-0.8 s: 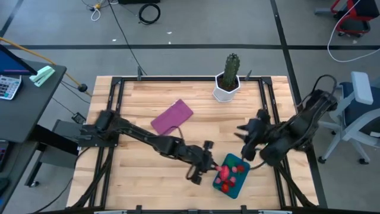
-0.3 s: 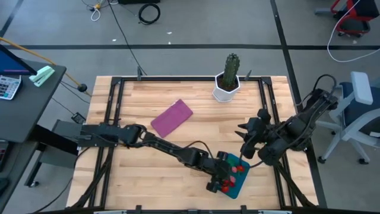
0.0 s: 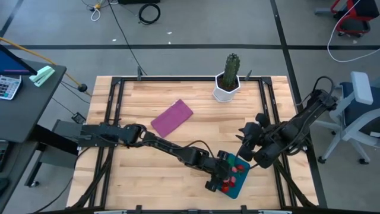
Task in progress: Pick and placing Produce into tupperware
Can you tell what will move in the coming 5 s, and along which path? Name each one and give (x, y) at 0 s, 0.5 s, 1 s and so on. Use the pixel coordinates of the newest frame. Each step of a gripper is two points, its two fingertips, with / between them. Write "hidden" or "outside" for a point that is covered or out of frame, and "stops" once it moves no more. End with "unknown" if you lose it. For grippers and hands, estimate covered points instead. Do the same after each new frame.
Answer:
robot's left gripper: (229, 172)/(226, 179) (226, 141)/(224, 151) (173, 86)/(175, 95) (133, 95)/(134, 102) (132, 106)/(132, 112) (117, 104)/(116, 110) (135, 114)/(135, 120) (145, 121)/(144, 126) (148, 123)/(147, 128) stops
robot's right gripper: (236, 135)/(239, 129) (239, 134)/(241, 128) (254, 121)/(254, 115) (252, 151)/(248, 145) (257, 154)/(252, 149) (259, 149)/(254, 144) (256, 144)/(252, 138) (257, 140)/(253, 134) (252, 139)/(249, 134) (247, 139)/(244, 134) (242, 143)/(239, 138)

